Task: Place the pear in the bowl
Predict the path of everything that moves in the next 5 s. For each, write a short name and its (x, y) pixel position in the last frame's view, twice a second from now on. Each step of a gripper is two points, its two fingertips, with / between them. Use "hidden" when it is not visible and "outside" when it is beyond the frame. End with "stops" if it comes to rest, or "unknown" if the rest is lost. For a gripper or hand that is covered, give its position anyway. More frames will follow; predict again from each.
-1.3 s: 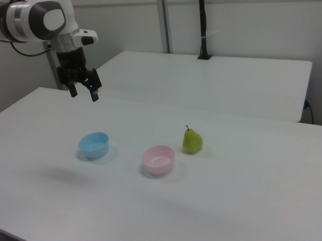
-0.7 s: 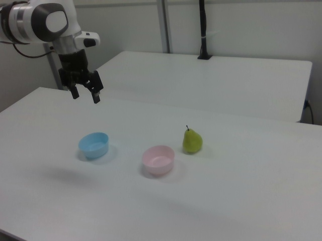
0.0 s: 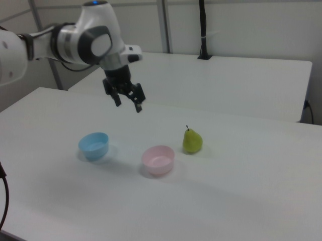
green pear: (192, 141) (192, 141) (192, 141) (192, 141) (188, 142) (178, 143) (168, 144) (161, 148) (156, 155) stops
gripper: (139, 111)/(120, 106) (171, 122)/(153, 116) (194, 133)/(176, 126) (200, 141)/(182, 134) (200, 141)/(187, 136) (202, 130)/(189, 126) (182, 142)/(169, 137) (166, 148)/(153, 144) (165, 156)/(152, 152) (168, 155)/(150, 149) (168, 137)/(149, 131)

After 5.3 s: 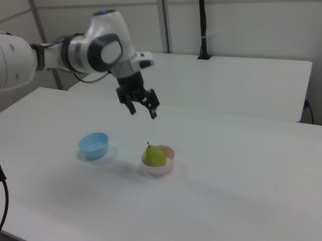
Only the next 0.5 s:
gripper: (155, 118)/(135, 114) (112, 95)/(92, 93)

